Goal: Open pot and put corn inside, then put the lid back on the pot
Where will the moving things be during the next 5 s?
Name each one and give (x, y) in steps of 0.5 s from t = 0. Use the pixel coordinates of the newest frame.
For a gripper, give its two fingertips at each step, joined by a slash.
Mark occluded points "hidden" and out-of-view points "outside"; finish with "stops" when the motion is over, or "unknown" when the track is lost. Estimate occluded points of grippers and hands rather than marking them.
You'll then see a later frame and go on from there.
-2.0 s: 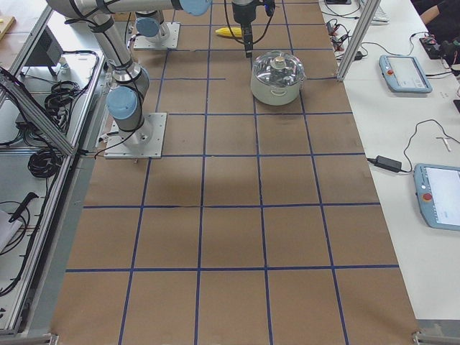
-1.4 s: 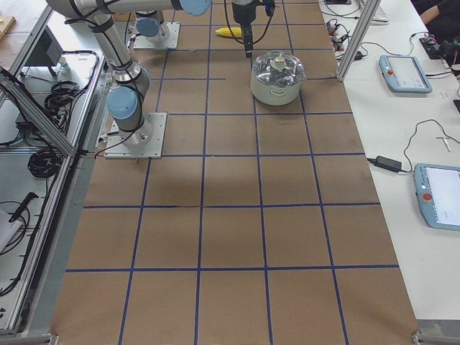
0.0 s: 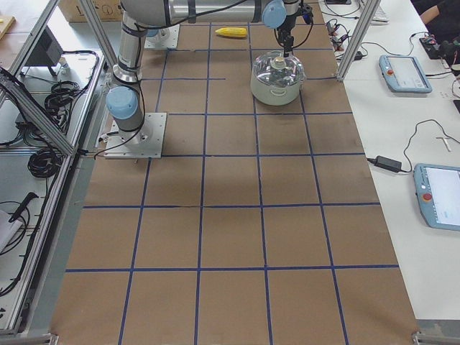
glass pot lid: (278, 68) (278, 68) (278, 68) (278, 68) (278, 68) (278, 68) (278, 68) (278, 68) (278, 68) (276, 60) (273, 51)
robot's right gripper: (280, 44)/(286, 57) (278, 49)/(284, 62) (279, 52)/(285, 65) (281, 54)/(287, 66) (281, 55)/(286, 66) (280, 57)/(285, 67) (279, 58)/(284, 67) (279, 60)/(284, 68) (279, 61)/(283, 67) (284, 55)/(288, 62) (292, 46)/(296, 53)

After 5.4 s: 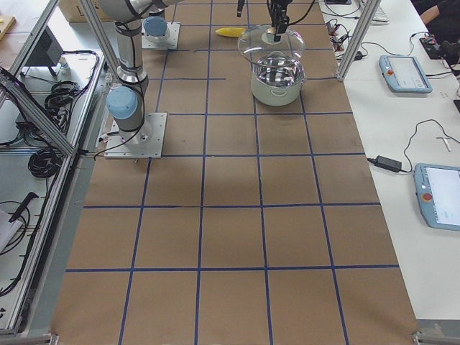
glass pot lid: (271, 45) (253, 51) (239, 57) (239, 60) (239, 61) (239, 62) (239, 62) (239, 63) (239, 63) (240, 63) (245, 63)
yellow corn cob: (231, 32) (231, 32) (233, 31) (240, 28) (258, 28) (274, 35) (283, 50) (284, 61) (280, 72) (278, 78) (278, 78)
robot's left gripper: (240, 12)/(239, 19) (237, 29)/(235, 36) (237, 33)/(235, 39) (242, 32)/(241, 35) (263, 30)/(262, 34) (284, 33)/(284, 37) (293, 49)/(293, 52) (288, 63)/(288, 66) (287, 66)/(287, 70) (287, 57)/(288, 67) (285, 24)/(288, 34)
robot's right gripper: (274, 34)/(277, 42) (246, 37)/(247, 45) (241, 47)/(242, 55) (241, 49)/(242, 57) (242, 50)/(243, 58) (242, 50)/(243, 58) (242, 51)/(244, 59) (242, 52)/(243, 59) (242, 52)/(243, 59) (241, 52)/(243, 60) (248, 52)/(250, 60)

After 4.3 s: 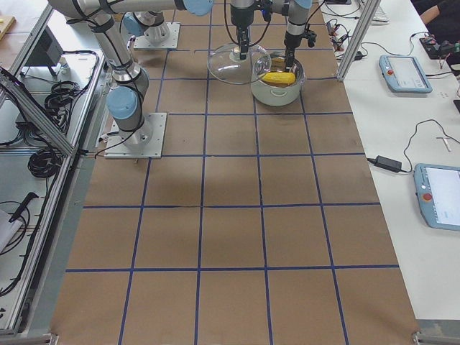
glass pot lid: (239, 63) (241, 63) (252, 61) (264, 59) (274, 59) (279, 63) (281, 66) stops
robot's left gripper: (287, 63)/(288, 71) (286, 40)/(288, 50) (282, 7)/(284, 16) outside outside outside outside outside stops
robot's right gripper: (242, 52)/(243, 60) (243, 52)/(245, 60) (255, 51)/(257, 59) (268, 48)/(271, 55) (277, 51)/(280, 57) (281, 56)/(284, 62) (286, 58)/(289, 65) stops

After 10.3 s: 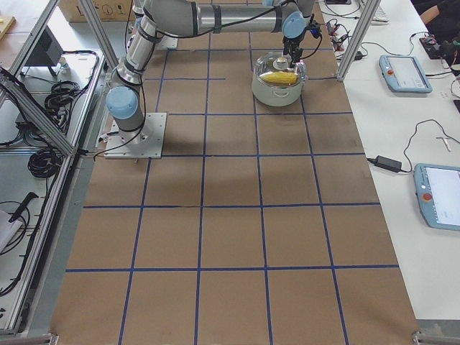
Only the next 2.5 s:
robot's right gripper: (285, 56)/(291, 68) (287, 45)/(293, 57) (279, 24)/(286, 36) (258, 28)/(263, 41) (242, 38)/(245, 51) (241, 40)/(244, 53)

